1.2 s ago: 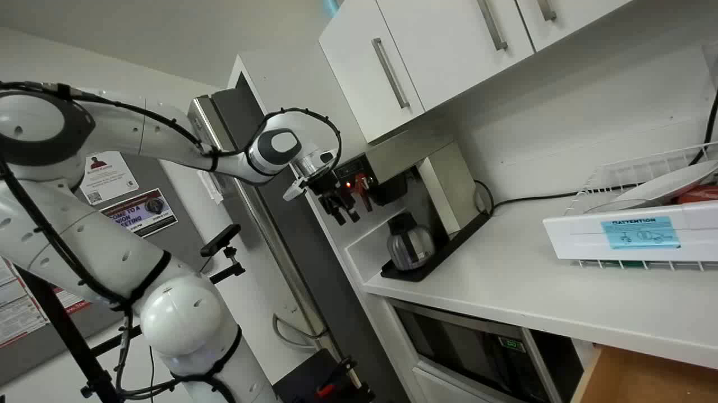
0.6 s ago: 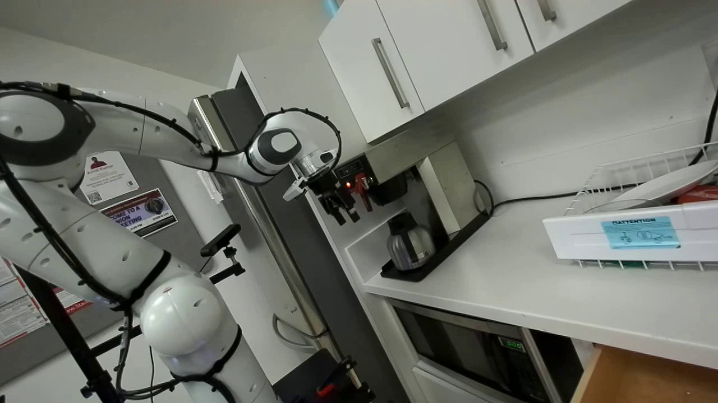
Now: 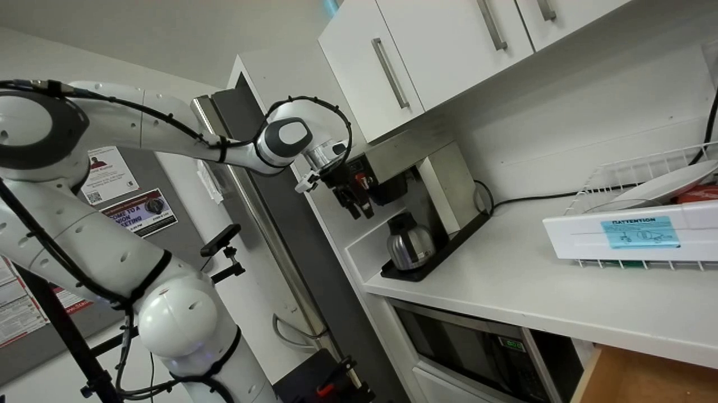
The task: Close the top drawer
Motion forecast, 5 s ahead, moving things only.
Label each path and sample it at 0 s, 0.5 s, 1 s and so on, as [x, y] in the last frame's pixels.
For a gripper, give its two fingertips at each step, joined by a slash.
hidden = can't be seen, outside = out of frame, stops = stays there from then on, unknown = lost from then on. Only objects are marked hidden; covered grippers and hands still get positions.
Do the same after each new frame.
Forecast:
gripper: [371, 216]/[358, 217] [416, 217]/[407, 212] [457, 276]/[453, 253] [457, 278]/[453, 255] [482, 366]/[488, 317] outside outside outside outside outside outside

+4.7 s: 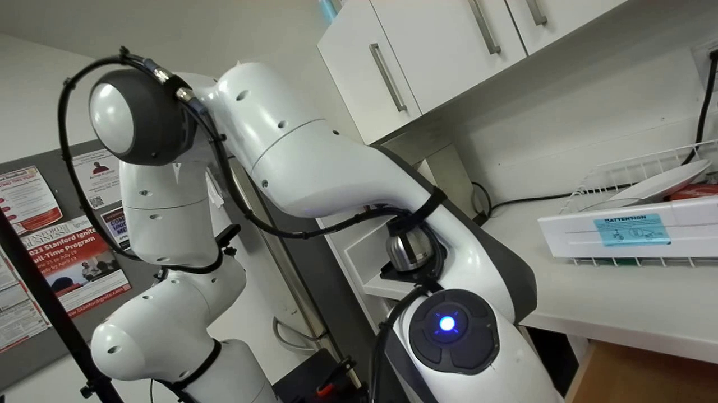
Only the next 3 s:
gripper: outside outside outside [630, 386]/[630, 385] [629, 381]/[629, 381] [596, 363]/[596, 362] [537, 332]/[537, 331]

